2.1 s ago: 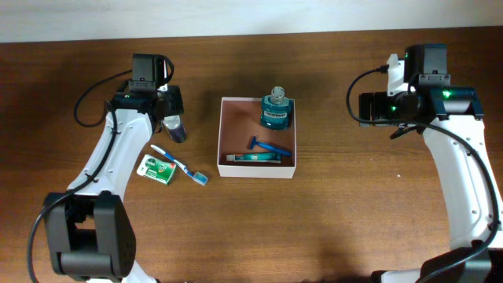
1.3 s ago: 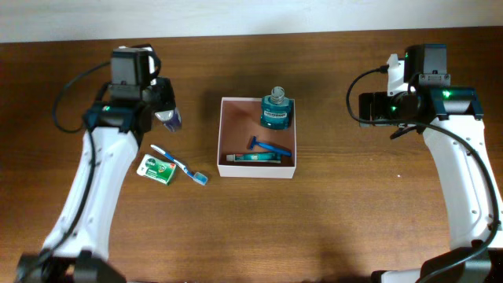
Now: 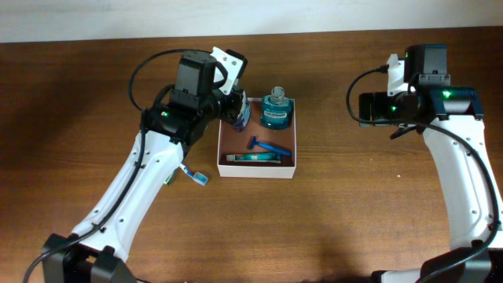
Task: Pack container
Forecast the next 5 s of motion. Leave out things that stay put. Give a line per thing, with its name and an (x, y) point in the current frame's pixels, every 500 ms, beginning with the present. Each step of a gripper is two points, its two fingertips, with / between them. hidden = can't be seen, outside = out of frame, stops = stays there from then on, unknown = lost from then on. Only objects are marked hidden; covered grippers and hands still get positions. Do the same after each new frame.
clear pump bottle with purple liquid: (237, 105) (234, 107) (231, 110) (231, 113) stops
robot's left gripper: (235, 87)/(242, 90) (232, 85)/(239, 88) (231, 84)/(238, 87) (223, 83)/(247, 92) (202, 72)/(240, 84) (139, 119)/(179, 108) (131, 163)/(164, 143) (148, 189)/(167, 164) (147, 184)/(163, 157) (151, 180)/(167, 153) (152, 183)/(168, 154)

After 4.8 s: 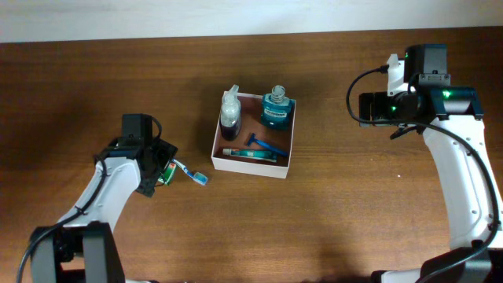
green and white soap pack: (156, 169) (157, 170) (157, 170) (157, 172) (157, 174) (157, 178) (156, 180) (165, 168) (180, 147) (200, 130) (235, 130)
robot's left gripper: (151, 182)/(167, 153) (152, 183)/(168, 155) (151, 182)/(164, 159) (149, 181)/(163, 160) (148, 178)/(163, 164) (148, 183)/(163, 171) (147, 190)/(167, 176) (150, 185)/(163, 177) (153, 163)/(167, 156) (199, 130)/(212, 127) (239, 134)/(253, 134)

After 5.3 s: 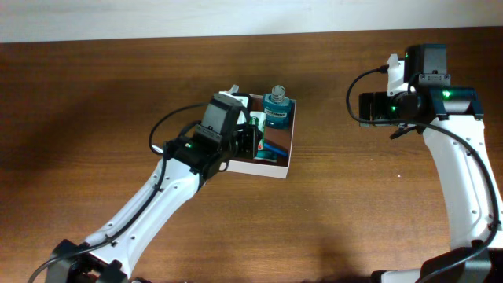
green and white soap pack: (256, 130) (258, 132) (260, 140) stops
robot's left gripper: (244, 132)/(259, 134) (246, 134)/(261, 136) (243, 133)/(266, 136) (205, 141)/(227, 141) (158, 149)/(168, 144) (175, 152)/(180, 149) (177, 155)/(186, 150) (177, 157)/(186, 151) (174, 162)/(183, 154) (176, 170)/(184, 162) (180, 166)/(180, 166)

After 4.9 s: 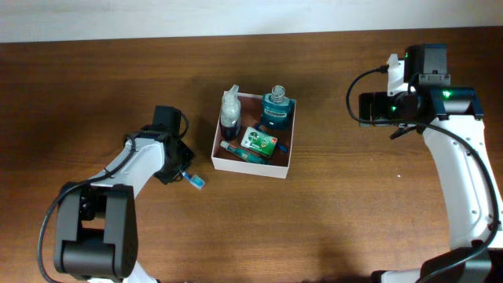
blue and white toothbrush: (178, 167) (167, 171) (160, 143) (208, 134) (251, 136) (263, 117) (264, 123) (265, 128) stops
robot's left gripper: (179, 167)/(181, 165) (169, 172)/(170, 172) (163, 139)/(164, 139) (211, 139)/(212, 139) (251, 141)/(253, 141) (263, 121)/(265, 122) (258, 127)/(259, 127) (255, 128)/(270, 127) (223, 109)/(244, 113) (126, 129)/(172, 120) (124, 131)/(169, 121)

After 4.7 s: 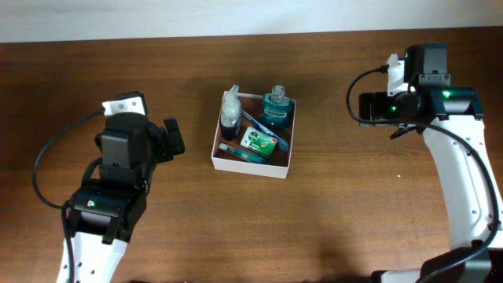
robot's right gripper: (361, 111)/(402, 110) (361, 111)/(402, 110) (361, 111)/(402, 110) (379, 111)/(432, 105) (361, 154)/(412, 141) (337, 161)/(382, 142) (338, 171)/(382, 155) (332, 176)/(373, 162) (330, 181)/(369, 168) stops

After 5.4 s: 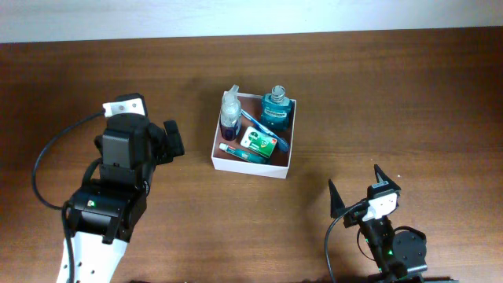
robot's left gripper: (124, 133)/(169, 124) (112, 142)/(160, 131) (94, 189)/(140, 173) (102, 188)/(143, 173) (108, 185)/(147, 173) (113, 187)/(152, 175) stops

